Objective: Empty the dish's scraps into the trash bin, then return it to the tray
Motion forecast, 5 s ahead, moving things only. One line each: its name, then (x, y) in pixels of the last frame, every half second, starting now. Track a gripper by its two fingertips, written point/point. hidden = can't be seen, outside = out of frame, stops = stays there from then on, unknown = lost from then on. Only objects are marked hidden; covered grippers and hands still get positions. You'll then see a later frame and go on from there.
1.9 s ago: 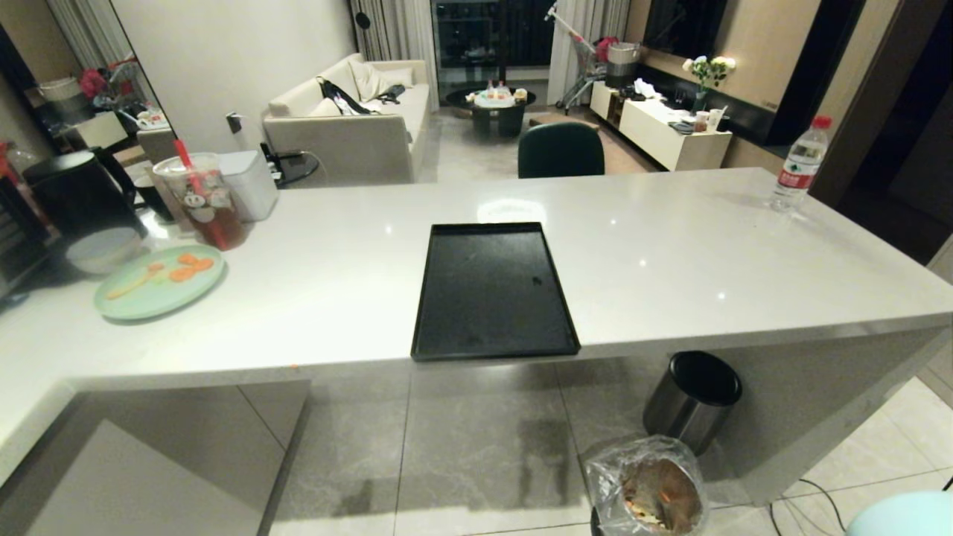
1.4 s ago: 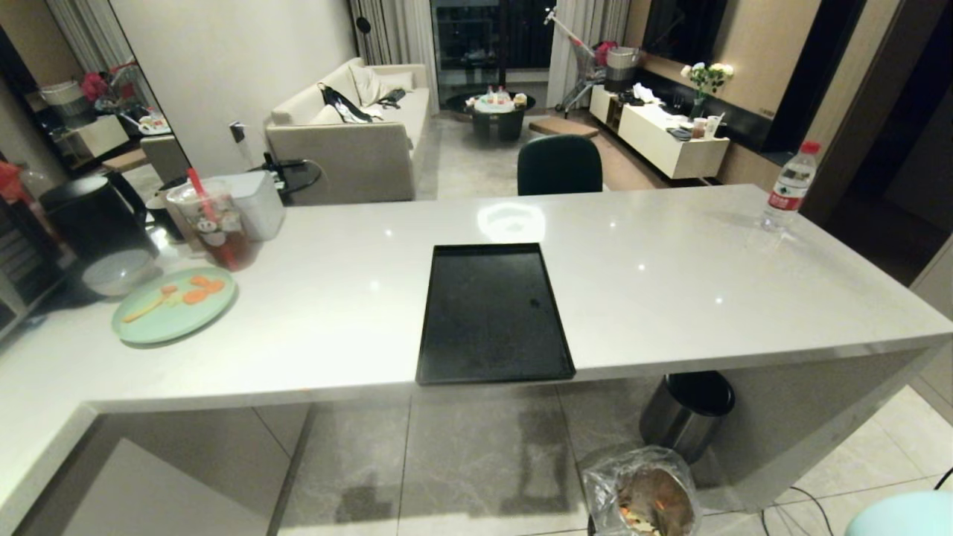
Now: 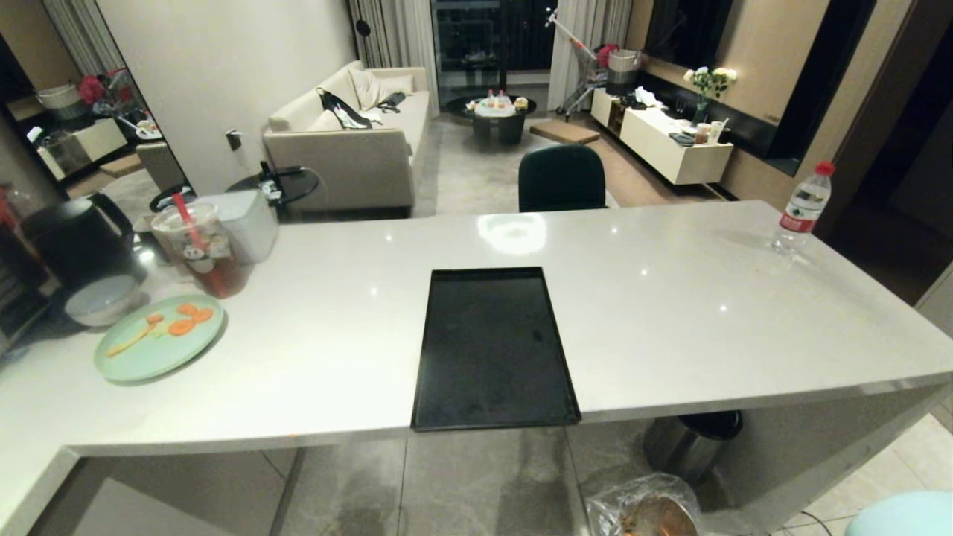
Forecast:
light blue bowl: (914, 530) (914, 531) (914, 532) (907, 525) (828, 445) (664, 293) (596, 331) (529, 368) (498, 386) stops
robot's right gripper: outside outside outside outside (906, 444)/(909, 443) (670, 276)/(672, 277) (547, 334)/(549, 335) (529, 401)/(531, 402) (534, 401)/(536, 403) (537, 406)/(539, 408) (523, 400)/(550, 417)

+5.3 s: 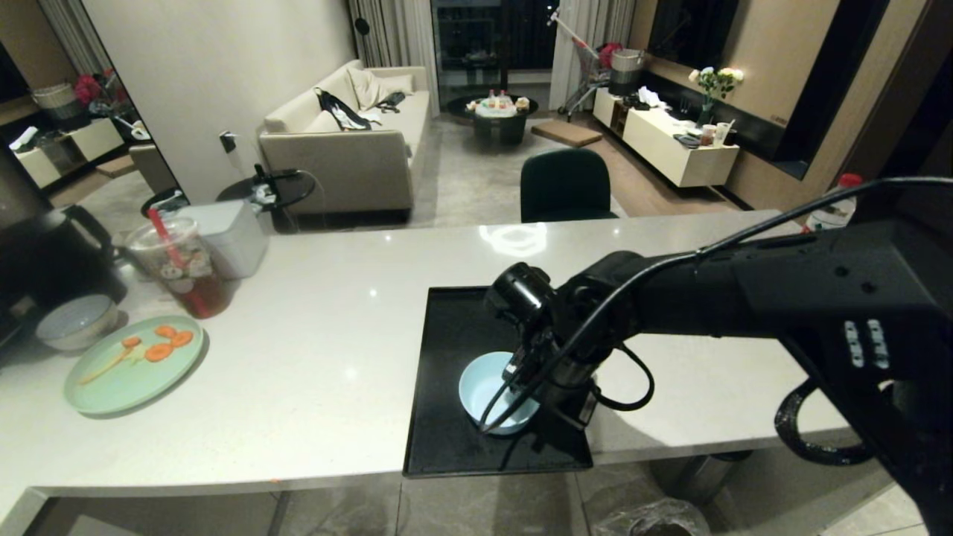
robot's right gripper: (514, 387)/(559, 415) (512, 337)/(579, 361) (548, 290)/(628, 294) (666, 306)/(668, 306) (777, 302)/(779, 303) outside outside outside outside outside outside

